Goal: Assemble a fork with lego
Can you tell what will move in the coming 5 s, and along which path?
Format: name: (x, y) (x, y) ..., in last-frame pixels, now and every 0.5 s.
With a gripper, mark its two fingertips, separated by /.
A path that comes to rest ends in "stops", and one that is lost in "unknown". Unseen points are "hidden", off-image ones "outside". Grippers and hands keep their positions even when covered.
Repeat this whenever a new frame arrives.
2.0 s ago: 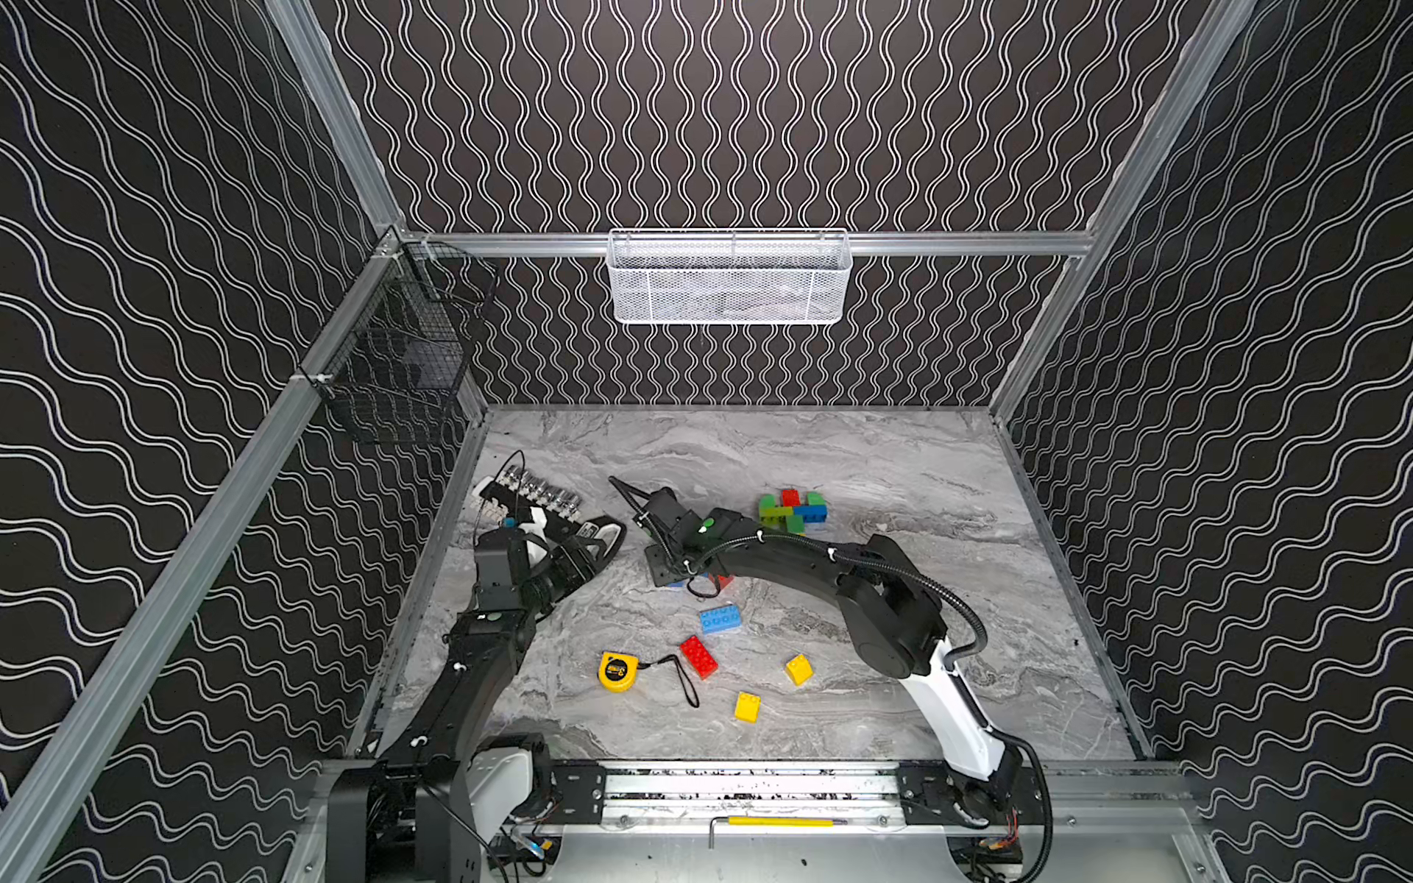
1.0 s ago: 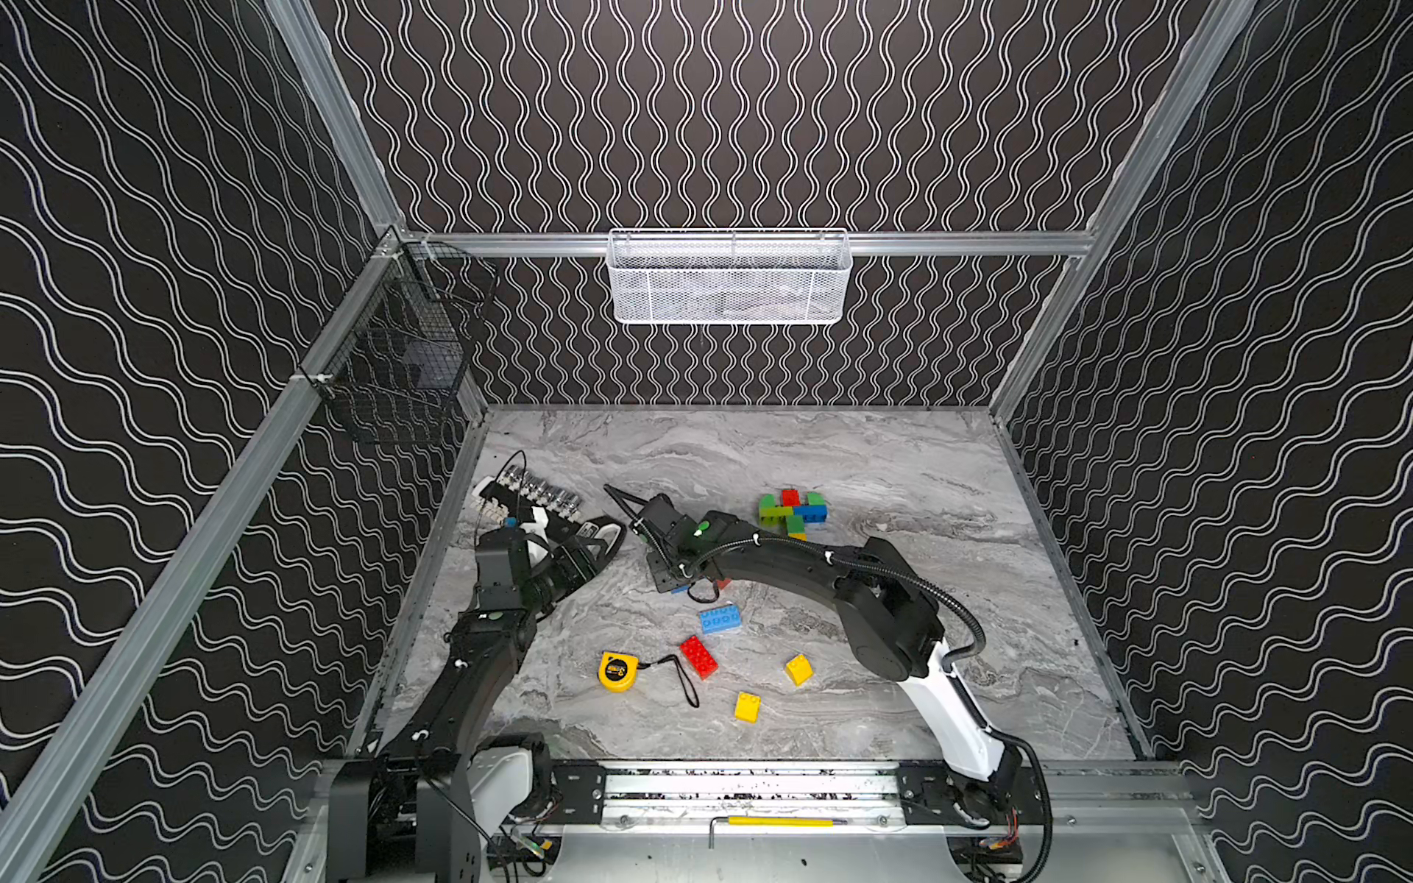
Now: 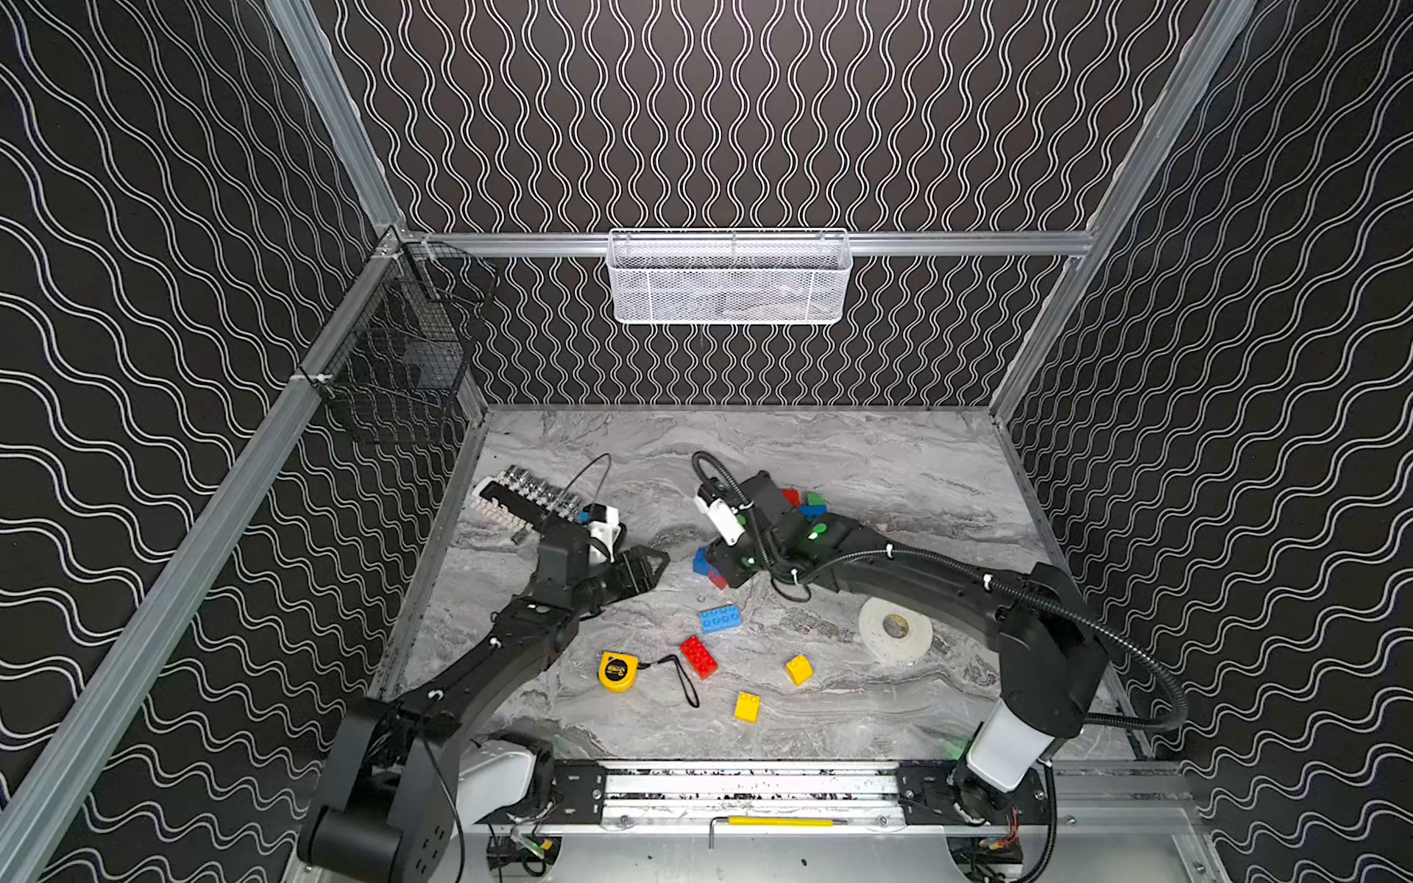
small red brick: (720, 578) (720, 578) (720, 578) (720, 578) (720, 578) (720, 578) (714, 578) (711, 578) (711, 578) (719, 579) (751, 583)
robot's left gripper: (643, 564)/(667, 556) (664, 567)/(689, 561) (664, 570)/(689, 564) (664, 568)/(689, 562) (664, 568)/(689, 562) (664, 568)/(689, 562) (663, 566)/(689, 560) (661, 570)/(686, 564) (654, 571)/(679, 565) (657, 570)/(684, 565) (675, 577)/(701, 574)
robot's right gripper: (707, 557)/(720, 547) (718, 557)/(729, 546) (712, 559)/(723, 549) (710, 560)/(721, 549) (713, 556)/(724, 546) (710, 561)/(722, 551) (705, 564)/(717, 555) (705, 565)/(717, 556) (703, 568)/(715, 558) (708, 564)/(721, 555) (745, 562)/(759, 555)

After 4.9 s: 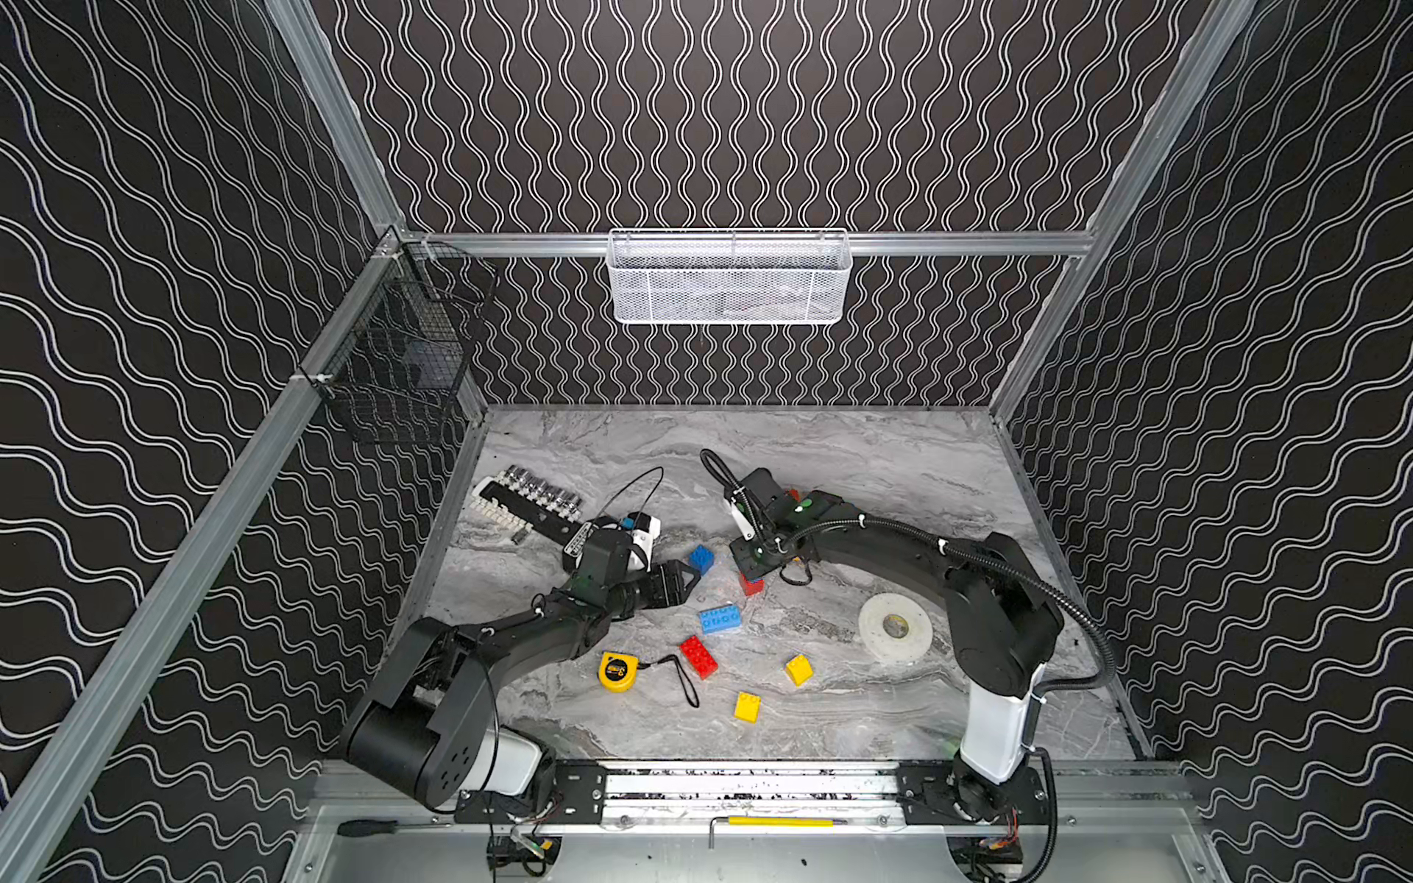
robot's left gripper: (674, 577)/(699, 574) (687, 577)/(713, 576) (692, 580)/(718, 580) (692, 580)/(718, 580) (693, 581)/(719, 581) (692, 579)/(718, 579) (690, 570)/(719, 570) (661, 572)/(690, 567) (657, 587)/(688, 584) (616, 596)/(644, 584) (610, 606)/(635, 592)
robot's right gripper: (741, 563)/(755, 556) (746, 560)/(760, 553) (741, 567)/(755, 559) (742, 570)/(757, 564) (744, 579)/(759, 573) (744, 580)/(760, 574) (731, 566)/(763, 555) (722, 561)/(748, 544) (716, 572)/(741, 560) (698, 625)/(718, 606) (695, 667)/(719, 650)

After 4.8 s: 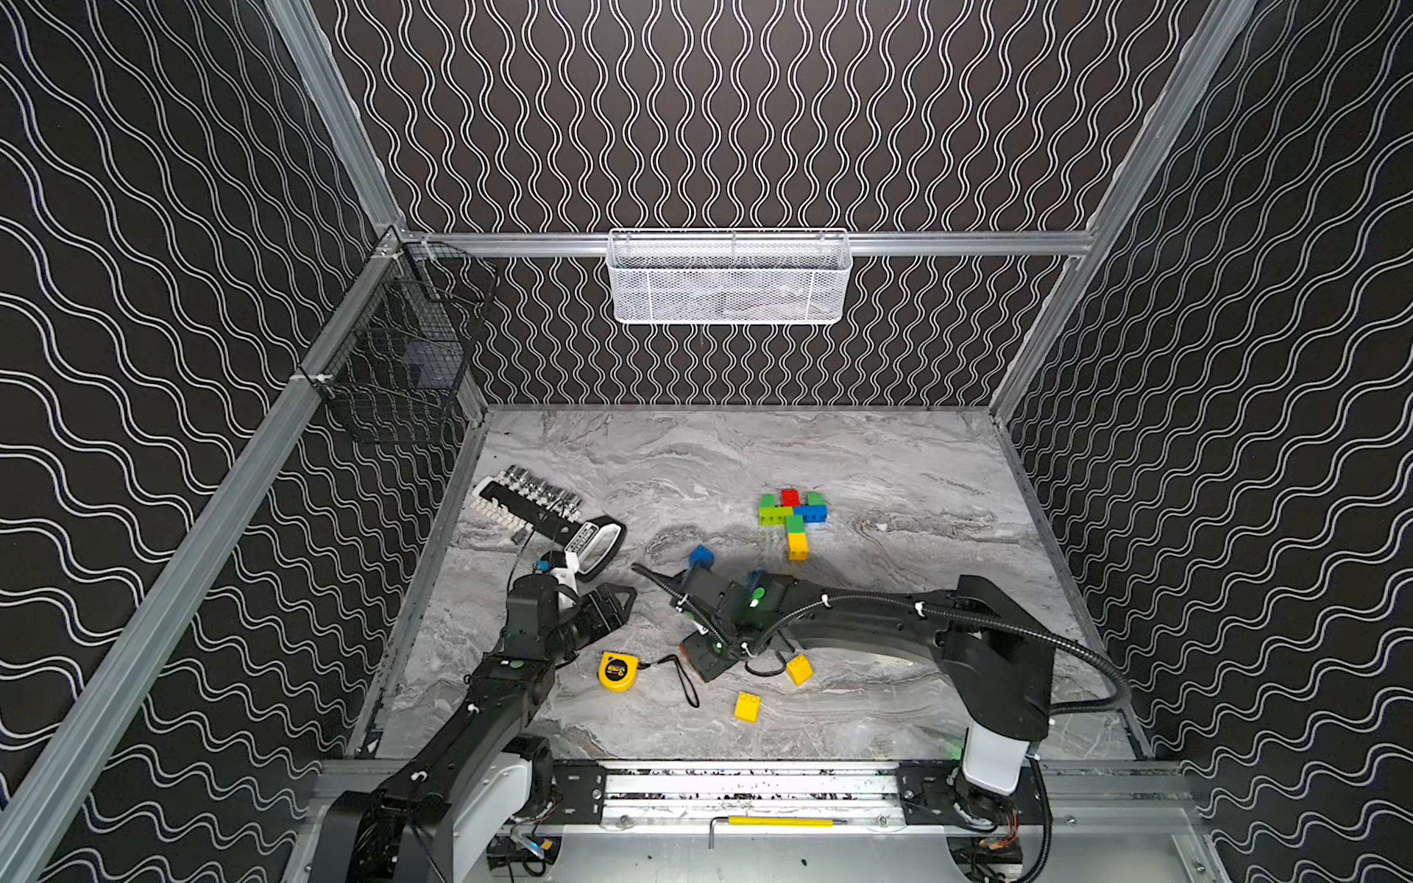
long red brick: (698, 656) (699, 644) (701, 632) (739, 584) hidden hidden hidden hidden hidden hidden hidden
robot's left gripper: (609, 606)/(635, 591) (611, 607)/(636, 592) (612, 606)/(636, 591) (646, 577)/(673, 571) (700, 569)/(727, 570) (711, 580)/(738, 580) stops
robot's right gripper: (693, 662)/(719, 642) (696, 671)/(717, 657) (698, 668)/(713, 658) (736, 594)/(753, 588) (750, 543)/(769, 541) (750, 559)/(768, 558) (751, 568)/(768, 566) (750, 567)/(767, 565) (751, 572)/(769, 570) stops

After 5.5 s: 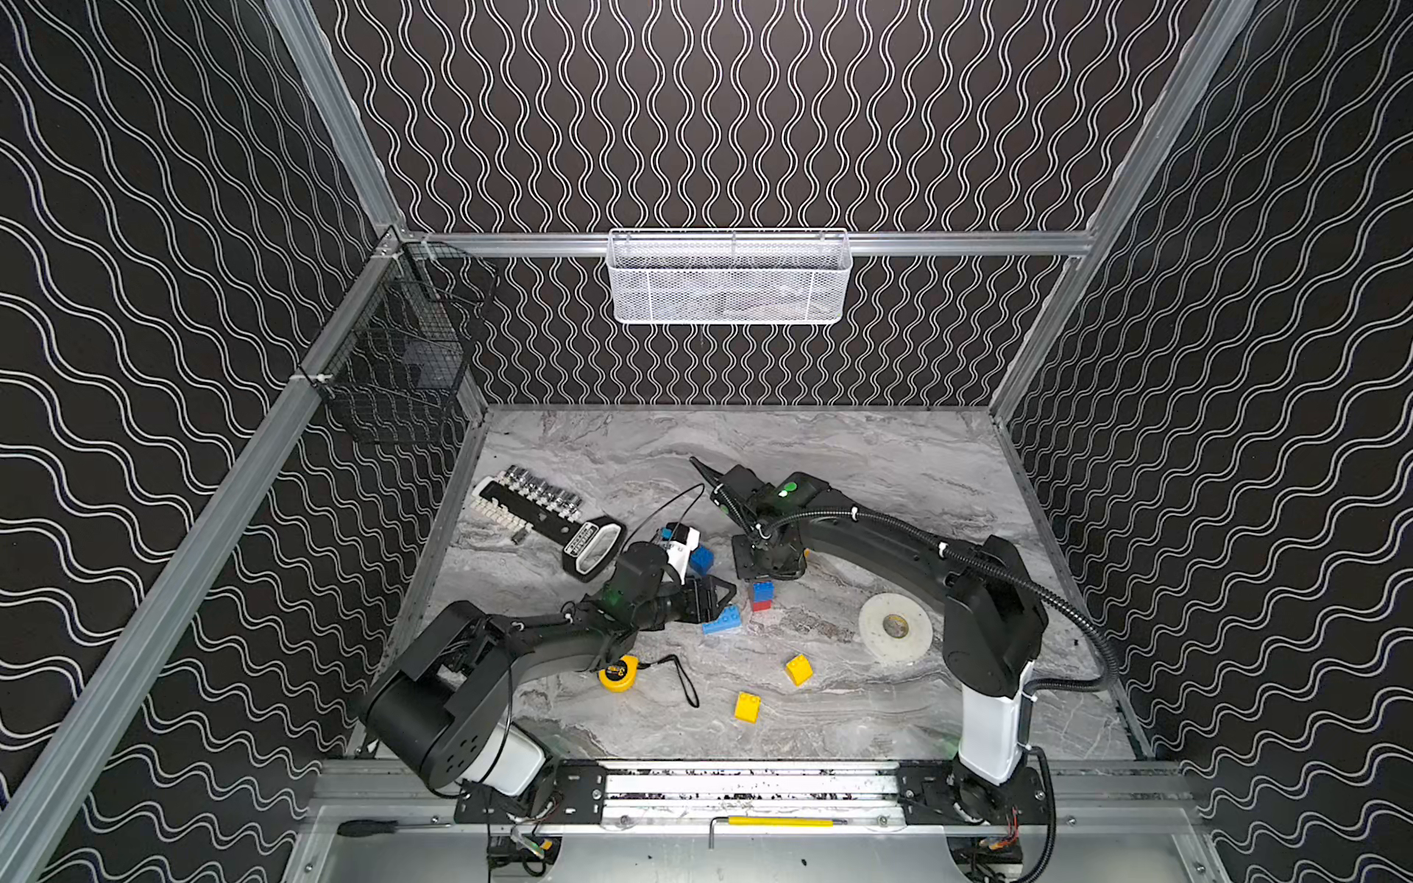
robot's left gripper: (712, 588)/(736, 590) (726, 593)/(748, 596) (729, 596)/(750, 598) (730, 595)/(751, 597) (731, 595)/(752, 597) (724, 587)/(745, 589) (703, 582)/(727, 585) (699, 584)/(724, 587) (639, 576)/(664, 572) (606, 593)/(623, 580) (605, 583)/(620, 571)
robot's right gripper: (753, 580)/(771, 577) (753, 580)/(771, 578) (752, 581)/(770, 578) (751, 580)/(769, 578) (753, 581)/(771, 579) (752, 577)/(769, 575) (756, 585)/(771, 576) (737, 582)/(782, 558) (719, 587)/(749, 538) (700, 628)/(697, 584) (709, 635)/(705, 604)

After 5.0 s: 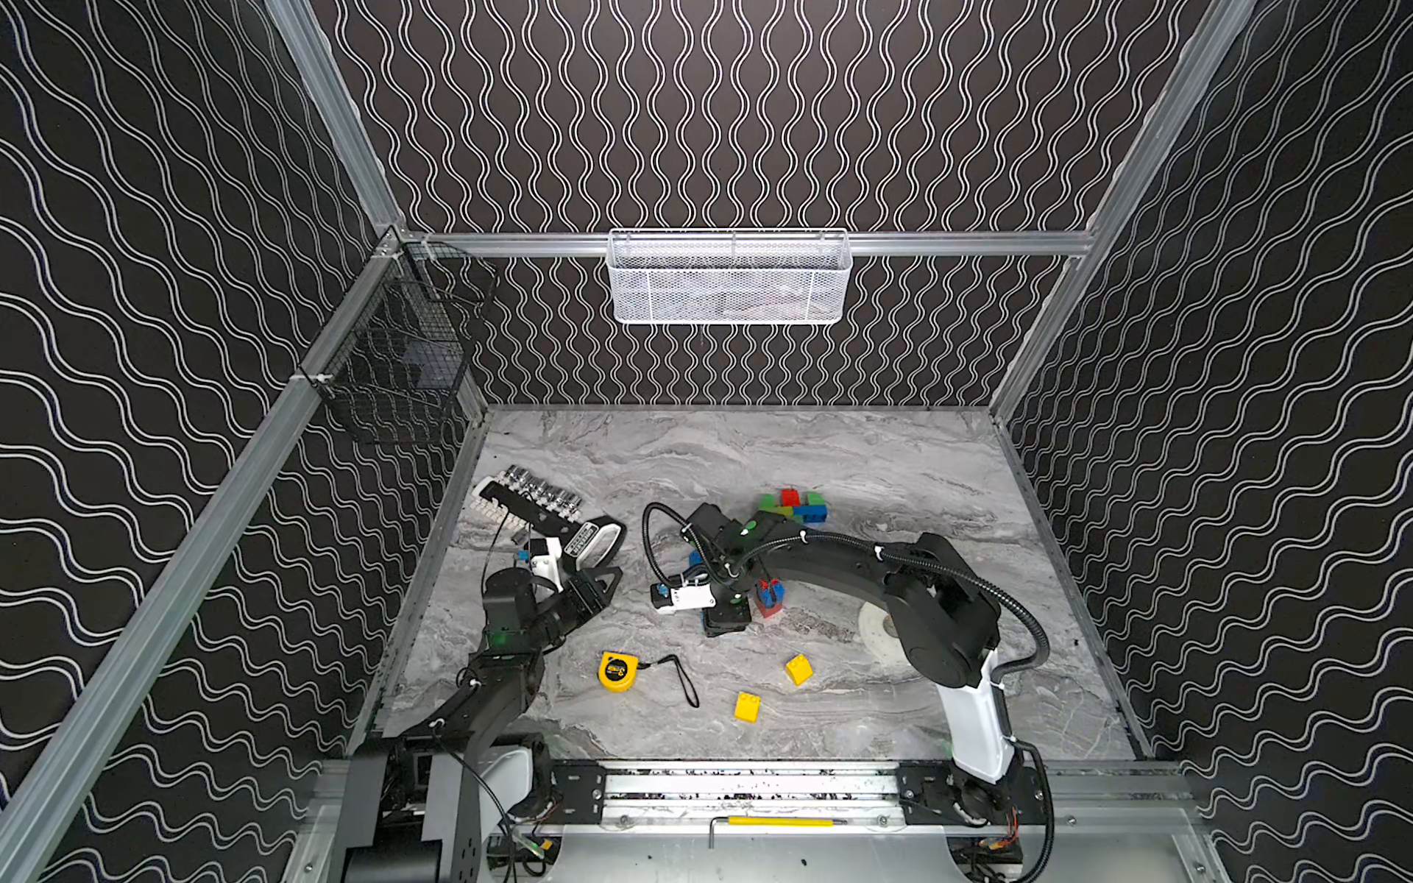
long light blue brick: hidden hidden (734, 589) hidden (795, 614) (789, 608) stops
robot's left gripper: (605, 583)/(620, 571) (606, 584)/(621, 572) (612, 572)/(629, 562) (710, 579)/(731, 580) (721, 585)/(743, 587) (723, 588)/(744, 590) (725, 588)/(746, 590) (725, 588)/(746, 590) (725, 589)/(746, 591) (721, 580)/(746, 583) (631, 557)/(655, 549)
robot's right gripper: (709, 635)/(705, 604) (711, 633)/(708, 614) (698, 592)/(700, 572) (779, 588)/(795, 577) (779, 605)/(795, 595) (772, 598)/(787, 589) (769, 595)/(785, 587) (768, 596)/(784, 588) (768, 598)/(784, 590) (752, 591)/(799, 568) (702, 539)/(729, 522)

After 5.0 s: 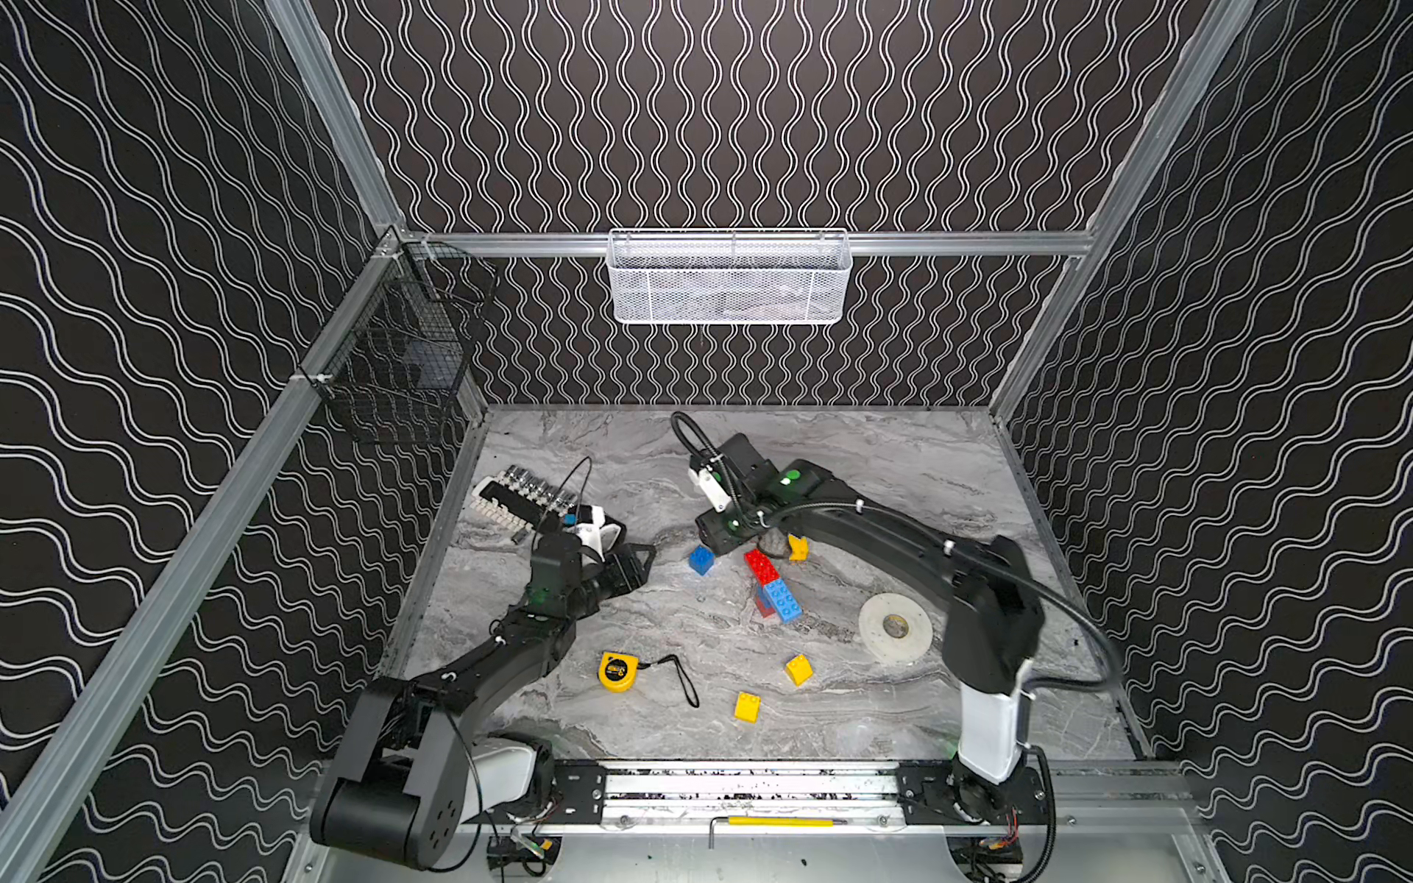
small dark blue brick: (702, 561) (702, 561) (702, 561) (742, 534) hidden hidden hidden hidden hidden hidden hidden
robot's left gripper: (631, 557)/(655, 549) (624, 569)/(645, 558) (628, 569)/(648, 558) (688, 553)/(710, 552) (730, 586)/(752, 590) (731, 585)/(753, 589) (731, 586)/(753, 589) (731, 585)/(753, 589) (732, 585)/(754, 588) (712, 577)/(735, 580) (699, 574)/(722, 576)
robot's right gripper: (702, 539)/(729, 522) (686, 555)/(708, 535) (696, 558)/(704, 549) (734, 529)/(749, 520) (768, 573)/(785, 566) (766, 579)/(782, 572) (764, 575)/(779, 567) (763, 574)/(778, 567) (765, 581)/(780, 572) (758, 583)/(769, 570) (747, 578)/(756, 565)

